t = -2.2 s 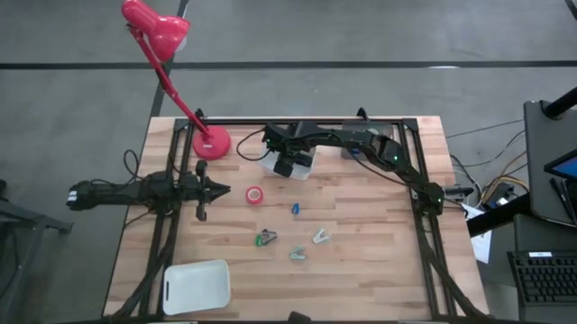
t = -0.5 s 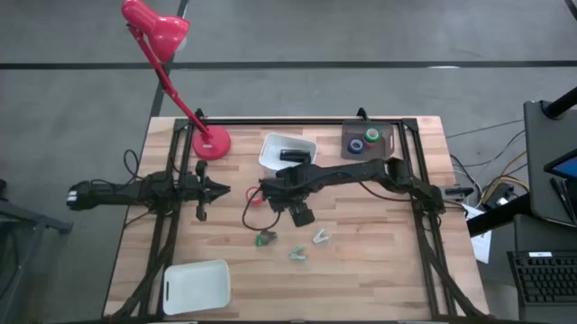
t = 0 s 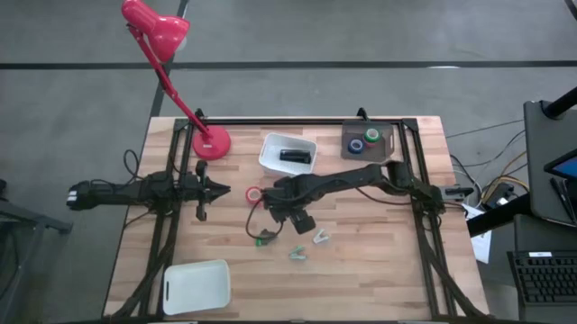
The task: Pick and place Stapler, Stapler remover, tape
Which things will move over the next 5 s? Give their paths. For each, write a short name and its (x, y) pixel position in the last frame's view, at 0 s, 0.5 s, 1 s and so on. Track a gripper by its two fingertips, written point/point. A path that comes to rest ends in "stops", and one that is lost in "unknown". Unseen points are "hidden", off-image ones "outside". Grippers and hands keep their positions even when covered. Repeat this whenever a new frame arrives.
robot's right gripper: (293, 215)/(288, 205) (293, 216)/(288, 208) (293, 215)/(291, 210) (294, 209)/(294, 208) (291, 208)/(291, 208) (276, 195)/(276, 195) (278, 172)/(278, 172) (286, 156)/(286, 156) (288, 161)/(288, 160) (280, 170)/(280, 165) (268, 206)/(266, 201)

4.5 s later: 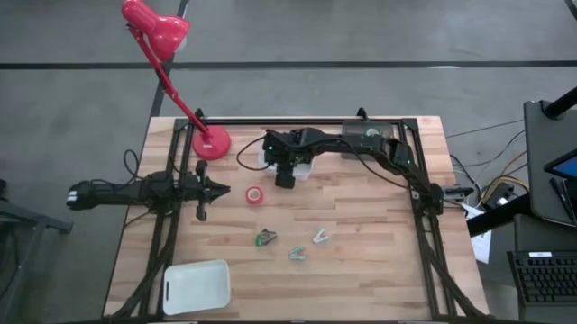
robot's left gripper: (229, 188)/(229, 190) (229, 188)/(229, 190) (229, 188)/(229, 190) (229, 188)/(229, 190) (229, 188)/(229, 190) (229, 188)/(229, 190) (229, 188)/(229, 190) (221, 169)/(221, 171) (239, 179)/(240, 181) (252, 183)/(256, 195) (256, 189)/(260, 200)
robot's right gripper: (280, 170)/(280, 165) (268, 206)/(266, 201) (265, 222)/(264, 216) (266, 225)/(264, 216) (277, 224)/(277, 219) (283, 222)/(283, 222) (298, 218)/(298, 218) (308, 207)/(308, 207) (318, 188)/(318, 188) stops

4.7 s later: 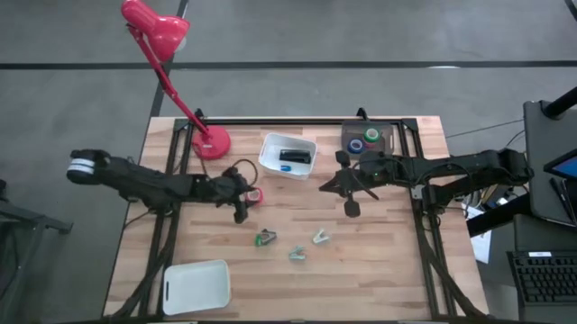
red tape roll: (254, 194) (256, 195) (259, 195) (270, 196) (288, 196) (292, 197) (293, 197) (294, 197) (295, 198) (305, 184) (333, 150)
robot's left gripper: (256, 189)/(259, 201) (257, 192)/(261, 204) (265, 195)/(267, 201) (271, 200)/(271, 203) (291, 200)/(291, 204) stops
robot's right gripper: (320, 190)/(320, 190) (320, 189)/(320, 189) (320, 190)/(320, 190) (320, 190)/(320, 190) (314, 189)/(314, 189) (300, 193)/(300, 183) (298, 195)/(296, 180) (294, 197)/(292, 184) (293, 192)/(292, 187) (298, 186)/(297, 183) (342, 141)/(344, 139)

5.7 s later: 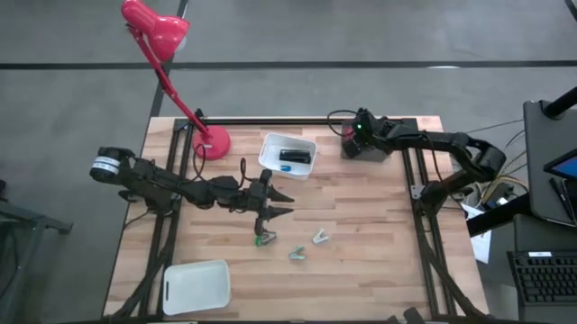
small green stapler: (259, 240) (259, 240) (259, 240) (259, 240) (259, 240) (259, 240) (260, 239) (263, 214) (267, 185) (270, 164) (274, 159)
robot's left gripper: (293, 199)/(293, 207) (289, 206)/(289, 213) (264, 215)/(264, 222) (256, 230)/(257, 241) (261, 232)/(261, 248) (262, 233)/(261, 249) (262, 233)/(261, 246) (262, 229)/(262, 240) (264, 189)/(268, 199) (267, 147)/(275, 155) (274, 149)/(280, 157)
robot's right gripper: (357, 137)/(359, 136) (356, 137)/(363, 133) (355, 133)/(365, 127) (348, 141)/(356, 133) stops

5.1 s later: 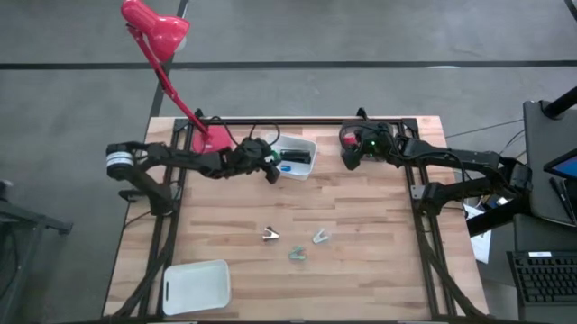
black staple remover: (270, 235) (270, 235) (270, 235) (270, 235) (270, 235) (270, 234) (271, 233) (272, 232) (254, 248) (232, 265) (216, 274)
robot's left gripper: (275, 151)/(281, 159) (280, 150)/(289, 161) (284, 208)/(281, 220) (274, 216)/(272, 231) (274, 216)/(273, 230) (274, 217)/(273, 231) (273, 221)/(273, 230) (273, 225)/(273, 228) (263, 248)/(262, 250) (230, 263)/(230, 265) (213, 262)/(213, 264)

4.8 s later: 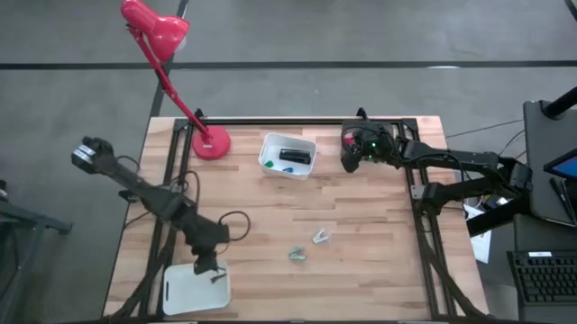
robot's left gripper: (216, 266)/(216, 268) (210, 264)/(211, 266) (215, 266)/(216, 269) (223, 271)/(223, 278) (267, 228)/(268, 237) (297, 233)/(297, 241) (303, 242)/(304, 250) (300, 244)/(300, 252) stops

